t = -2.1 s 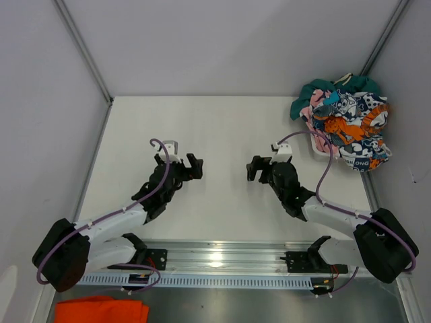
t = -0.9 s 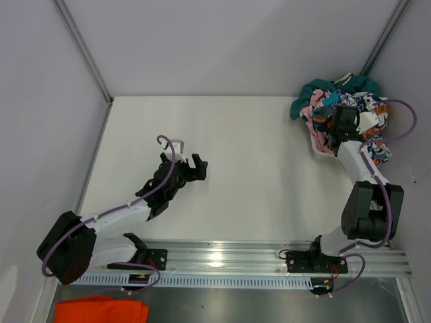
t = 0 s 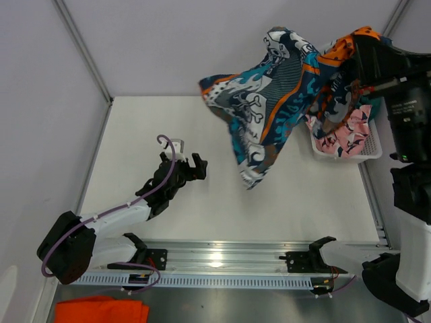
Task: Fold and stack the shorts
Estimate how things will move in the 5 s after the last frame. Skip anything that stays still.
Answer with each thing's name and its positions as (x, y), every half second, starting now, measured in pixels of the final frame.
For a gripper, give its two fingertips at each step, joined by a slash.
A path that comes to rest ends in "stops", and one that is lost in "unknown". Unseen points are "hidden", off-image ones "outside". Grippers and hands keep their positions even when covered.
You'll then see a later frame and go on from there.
blue and orange patterned shorts: (286, 94) (238, 191) (257, 210) (257, 211) (258, 211) (258, 212) (259, 212) (258, 212) stops
robot's left gripper: (185, 160)/(206, 161) (168, 158)/(190, 154) (168, 162)/(190, 159) (169, 162)/(190, 157) (170, 161)/(192, 156) (201, 162)/(215, 172) (221, 171)/(227, 186) (227, 173)/(230, 178) (231, 175)/(231, 175) (198, 160)/(198, 160) (182, 160)/(188, 159)
robot's right gripper: (356, 30)/(356, 30) (262, 112)/(280, 119) (250, 163)/(268, 162) (221, 221)/(237, 207) (219, 219)/(219, 218) (231, 180)/(231, 180) (228, 185)/(228, 185) (225, 187)/(225, 187) (220, 192)/(230, 182) (225, 223)/(242, 208) (230, 240)/(247, 224)

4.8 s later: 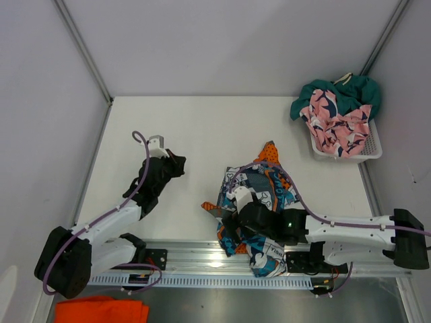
blue and orange patterned shorts: (257, 212) (254, 210) (249, 205) (249, 198) (250, 201) (251, 203) (251, 203) (251, 203) (251, 204) (246, 196) (243, 192)
robot's left gripper: (184, 157)/(184, 157) (182, 160)/(188, 159) (181, 159)/(189, 158) (188, 161)/(204, 161) (200, 158)/(213, 164) (205, 160)/(215, 167) (200, 162)/(209, 165) (209, 165)/(215, 169) (212, 165)/(212, 165) (191, 162)/(191, 162) (181, 164)/(181, 164)
robot's right gripper: (228, 233)/(246, 217) (232, 222)/(241, 215) (229, 184)/(229, 184) (226, 151)/(226, 151) (229, 165)/(229, 165) (230, 165)/(230, 165) (231, 162)/(231, 162) (230, 163)/(230, 163) (224, 169)/(234, 165) (223, 226)/(236, 214) (229, 265)/(240, 250)

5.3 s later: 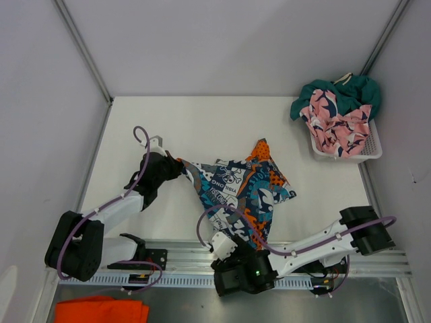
blue and orange patterned shorts: (242, 190) (241, 190) (211, 171) (201, 171) (210, 188) (195, 191) (181, 171) (186, 133) (192, 106) (201, 167) (215, 197)
robot's left gripper: (182, 164)/(182, 164) (181, 163)/(181, 163) (158, 129)/(158, 129) (48, 123)/(48, 123) (66, 102)/(66, 102) (43, 138)/(43, 138) (107, 110)/(107, 110) (148, 105)/(148, 105) (96, 77)/(96, 77) (37, 143)/(37, 143) (144, 114)/(144, 114)
robot's right gripper: (229, 266)/(242, 250) (242, 253)/(242, 253) (245, 189)/(245, 189) (279, 193)/(279, 193) (290, 180)/(290, 180) (292, 202)/(292, 202) (270, 161)/(270, 161) (272, 118)/(272, 118) (267, 93)/(267, 93) (320, 128)/(320, 128) (261, 128)/(261, 128)

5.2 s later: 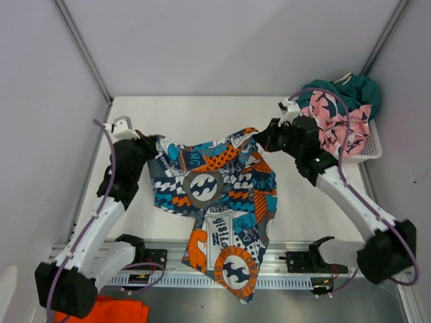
blue and orange patterned shorts: (220, 202) (224, 148) (225, 135) (225, 135) (225, 135) (212, 150) (210, 154) (210, 154) (209, 154) (211, 154) (214, 155)
robot's left gripper: (153, 137)/(153, 137) (140, 119)/(156, 106) (150, 119)/(171, 108) (175, 154)/(198, 150) (169, 167)/(193, 165) (165, 174)/(188, 172) (188, 192)/(210, 200) (198, 208)/(219, 221) (203, 218)/(220, 231) (208, 224)/(220, 234) (211, 236)/(211, 236)
robot's right gripper: (256, 135)/(256, 135) (243, 74)/(260, 78) (265, 107)/(281, 113) (258, 180)/(274, 183) (262, 191)/(263, 191) (206, 224)/(224, 217) (266, 164)/(277, 170) (272, 152)/(280, 157) (271, 150)/(271, 150) (272, 149)/(272, 149) (279, 146)/(279, 146)

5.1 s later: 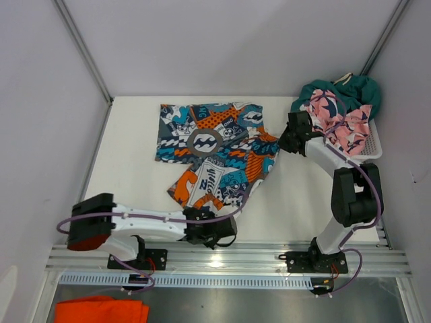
blue and orange patterned shorts: (215, 155) (227, 159) (229, 162) (229, 161) (229, 161) (229, 161) (228, 161) (230, 154) (233, 158) (235, 170) (235, 171)
robot's left gripper: (212, 237)/(212, 237) (213, 223)/(216, 225) (216, 225)/(229, 238) (240, 237)/(250, 253) (241, 240)/(246, 250) (239, 243)/(244, 250) (232, 242)/(232, 242) (210, 203)/(210, 203) (194, 187)/(194, 187) (203, 221)/(205, 223) (208, 234)/(214, 243)
robot's right gripper: (280, 146)/(280, 146) (286, 139)/(286, 139) (286, 151)/(286, 151) (282, 155)/(282, 155) (281, 154)/(281, 154) (281, 154)/(281, 154) (285, 155)/(285, 155) (300, 146)/(300, 146) (301, 135)/(301, 135) (304, 179)/(304, 179) (302, 178)/(302, 178)

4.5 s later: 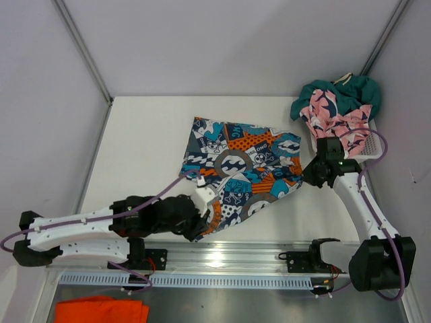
blue and orange patterned shorts: (235, 171) (235, 171) (236, 170) (236, 170) (237, 171) (234, 170) (230, 165) (230, 158) (232, 150) (235, 147) (238, 149)
robot's left gripper: (207, 225)/(209, 228) (206, 233)/(212, 242) (202, 232)/(208, 239) (205, 233)/(205, 233) (210, 228)/(210, 228) (182, 183)/(182, 183) (183, 136)/(183, 136) (194, 113)/(194, 113) (200, 97)/(200, 97) (193, 94)/(199, 95) (178, 104)/(196, 105)
robot's right gripper: (303, 178)/(303, 178) (301, 177)/(301, 177) (301, 176)/(301, 176) (300, 176)/(300, 176) (303, 186)/(303, 186) (301, 195)/(301, 195) (304, 169)/(304, 169) (307, 159)/(307, 159) (304, 150)/(304, 150) (299, 125)/(303, 135) (296, 119)/(310, 135)

